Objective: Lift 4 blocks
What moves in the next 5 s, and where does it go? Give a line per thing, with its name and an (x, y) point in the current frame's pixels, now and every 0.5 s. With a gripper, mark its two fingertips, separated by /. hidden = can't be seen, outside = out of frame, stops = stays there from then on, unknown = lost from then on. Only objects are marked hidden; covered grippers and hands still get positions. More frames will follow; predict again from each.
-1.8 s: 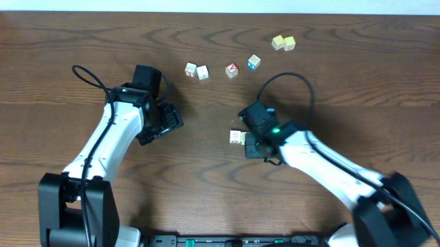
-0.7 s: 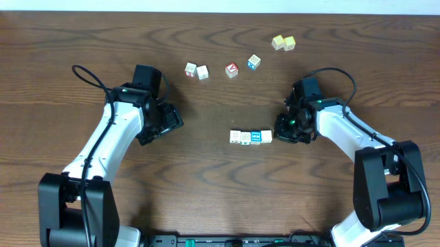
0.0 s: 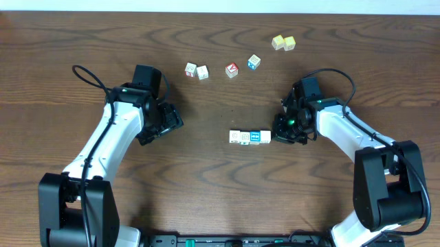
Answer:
robot's left gripper: (154, 135)/(177, 124) (154, 135)/(177, 124) (154, 135)/(177, 124) (154, 135)/(177, 124) (154, 135)/(177, 124) (154, 135)/(177, 124) (154, 135)/(177, 123) (174, 130)/(192, 122) (211, 136)/(212, 136) (199, 134)/(220, 134) (173, 130)/(196, 125)
robot's right gripper: (271, 137)/(271, 137) (283, 140)/(283, 140) (296, 120)/(324, 133) (297, 120)/(325, 133) (297, 120)/(325, 133) (297, 120)/(325, 133) (297, 119)/(325, 132) (300, 118)/(321, 128) (306, 125)/(306, 125) (291, 125)/(298, 128) (279, 120)/(308, 131)

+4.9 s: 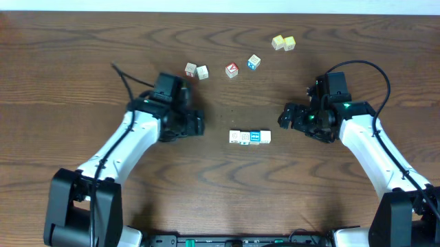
robot's left gripper: (183, 131)/(206, 128) (169, 132)/(192, 125) (181, 131)/(183, 130) (194, 140)/(197, 139) (208, 143)/(211, 144) (179, 136)/(203, 135) (174, 136)/(198, 135) (169, 136)/(194, 134) stops
robot's right gripper: (279, 120)/(308, 131) (279, 118)/(307, 129) (293, 127)/(296, 128) (294, 131)/(298, 133) (294, 136)/(297, 137) (286, 121)/(291, 123) (254, 105)/(254, 105) (235, 113)/(235, 113) (240, 121)/(240, 121) stops

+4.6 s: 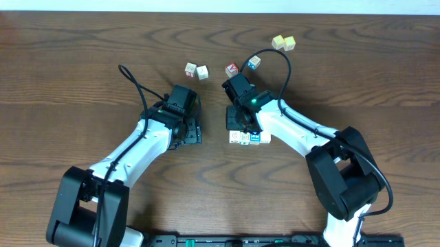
robot's right gripper: (239, 122)/(239, 122) (238, 124)/(238, 124) (238, 124)/(238, 124) (238, 125)/(238, 125) (238, 126)/(238, 126) (238, 127)/(238, 127) (238, 127)/(238, 127) (238, 127)/(238, 127) (238, 127)/(238, 127) (243, 123)/(243, 123) (251, 126)/(251, 126)

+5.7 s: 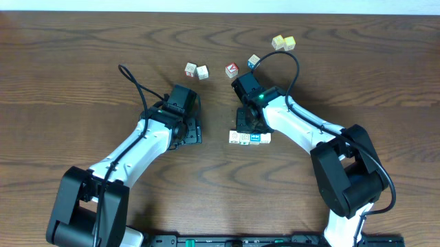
robot's right gripper: (250, 127)/(250, 127) (250, 128)/(250, 128) (250, 128)/(250, 128) (250, 128)/(250, 128) (257, 123)/(257, 123) (260, 126)/(260, 126) (259, 127)/(259, 127) (259, 127)/(259, 127) (258, 128)/(258, 128) (258, 128)/(258, 128) (260, 124)/(260, 124)

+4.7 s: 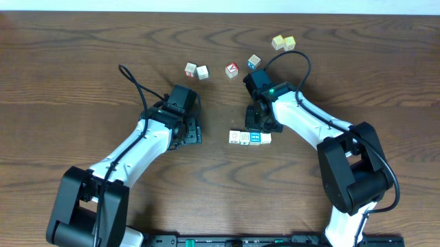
robot's left gripper: (169, 136)/(194, 134) (169, 136)/(194, 134) (169, 136)/(194, 134) (169, 136)/(194, 134) (169, 136)/(194, 134) (169, 136)/(194, 134) (169, 136)/(194, 134) (169, 136)/(194, 134) (169, 136)/(194, 134) (169, 136)/(194, 134) (180, 141)/(203, 136)
robot's right gripper: (258, 128)/(258, 128) (270, 122)/(270, 122) (279, 133)/(279, 133) (276, 136)/(276, 136) (273, 137)/(273, 137) (272, 137)/(272, 137) (272, 138)/(272, 138) (272, 139)/(272, 139) (271, 139)/(271, 139) (286, 135)/(287, 135) (289, 124)/(309, 133)

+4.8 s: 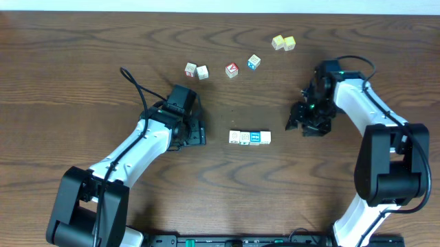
robot's left gripper: (178, 139)/(202, 137) (173, 137)/(185, 130) (189, 130)/(190, 129) (193, 132)/(194, 132) (204, 133)/(205, 133) stops
robot's right gripper: (287, 128)/(305, 134) (305, 123)/(311, 128) (295, 133)/(295, 133) (286, 134)/(286, 134) (277, 135)/(277, 135) (278, 138)/(278, 138) (281, 141)/(281, 141) (284, 140)/(284, 140) (284, 140)/(284, 140) (284, 135)/(284, 135) (287, 138)/(287, 138)

